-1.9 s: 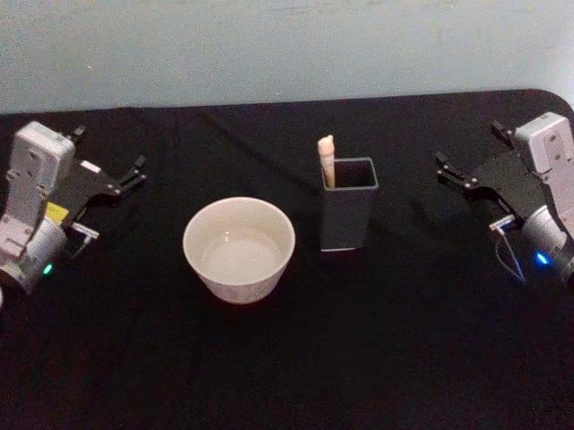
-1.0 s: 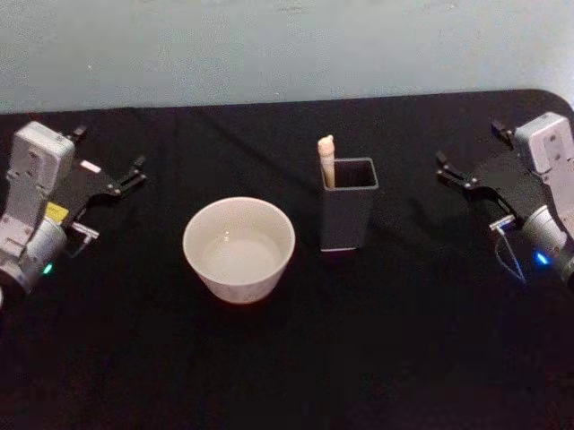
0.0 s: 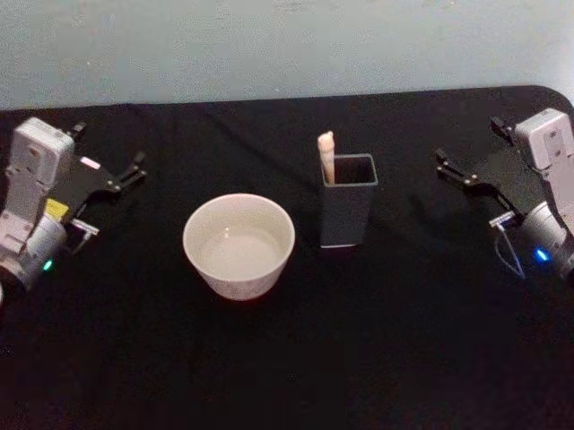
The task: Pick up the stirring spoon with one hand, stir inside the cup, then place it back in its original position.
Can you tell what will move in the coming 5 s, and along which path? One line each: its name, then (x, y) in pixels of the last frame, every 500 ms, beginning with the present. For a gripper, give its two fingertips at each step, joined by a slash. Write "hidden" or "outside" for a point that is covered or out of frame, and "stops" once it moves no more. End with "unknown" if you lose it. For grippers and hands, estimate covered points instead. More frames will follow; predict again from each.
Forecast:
robot's right gripper: (441, 151)/(494, 121) (441, 151)/(494, 121) (436, 147)/(488, 117) (406, 130)/(457, 101) (356, 141)/(404, 109) (321, 158)/(368, 123) (307, 161)/(354, 129) (304, 161)/(350, 130) (305, 160)/(349, 130) (315, 153)/(338, 137) (323, 149)/(333, 142)

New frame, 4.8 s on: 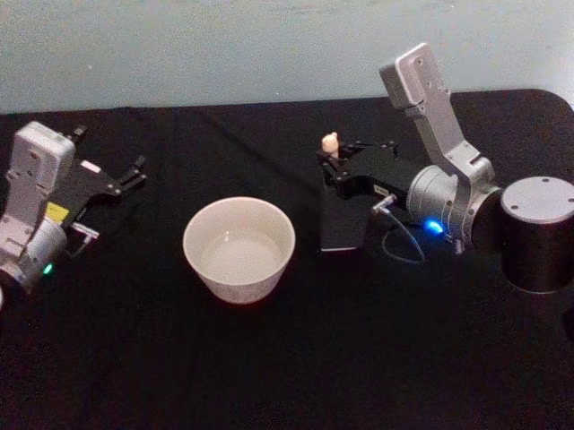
metal spoon with cream handle: (333, 181) (335, 165) (342, 138) (337, 105) (308, 107) (275, 141) (242, 175) (235, 194) (238, 199) (248, 204) (250, 216)
robot's right gripper: (323, 149)/(334, 142) (324, 146)/(334, 140) (337, 101)/(348, 94) (345, 54)/(357, 48) (295, 53)/(305, 44) (247, 99)/(256, 90) (231, 145)/(240, 135) (225, 161)/(234, 152) (227, 166)/(235, 157) (238, 170)/(247, 160) (246, 182)/(254, 171)

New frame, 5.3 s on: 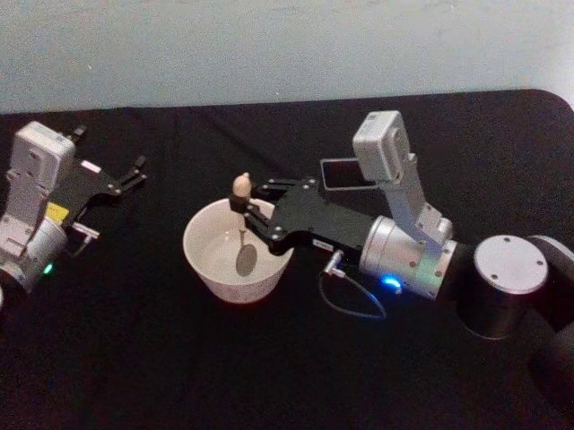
metal spoon with cream handle: (244, 225) (234, 213) (228, 203) (244, 199) (255, 206) (246, 223) (228, 219) (230, 202) (245, 207) (261, 212) (255, 228)
robot's right gripper: (234, 192)/(242, 181) (210, 188)/(218, 178) (216, 172)/(224, 163) (236, 168)/(245, 159) (245, 176)/(254, 166) (234, 193)/(243, 182) (216, 187)/(225, 177) (218, 167)/(227, 158) (235, 164)/(244, 155) (252, 178)/(261, 169) (247, 197)/(255, 187)

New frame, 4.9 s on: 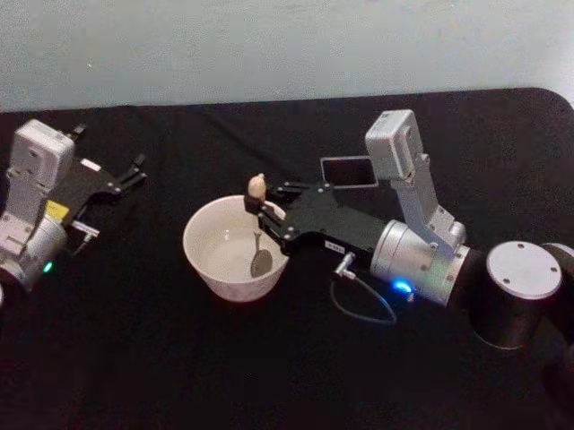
metal spoon with cream handle: (259, 228) (239, 228) (233, 213) (241, 202) (243, 187) (269, 136) (315, 102) (347, 98) (353, 122) (344, 153) (344, 176)
robot's right gripper: (249, 194)/(258, 184) (228, 197)/(237, 187) (218, 182)/(227, 172) (231, 169)/(240, 161) (233, 159)/(242, 151) (257, 89)/(268, 81) (317, 59)/(329, 52) (349, 51)/(361, 45) (353, 75)/(365, 68) (341, 110)/(352, 104) (341, 140)/(352, 134)

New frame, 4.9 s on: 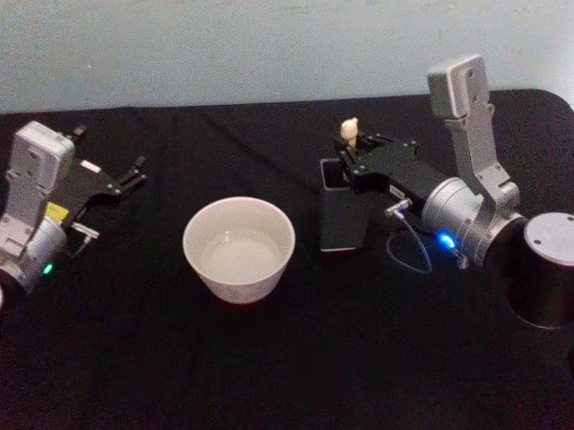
robot's right gripper: (342, 134)/(353, 129) (340, 150)/(351, 144) (335, 150)/(354, 140) (324, 154)/(364, 134) (332, 99)/(386, 77) (397, 90)/(454, 77) (397, 158)/(448, 144) stops

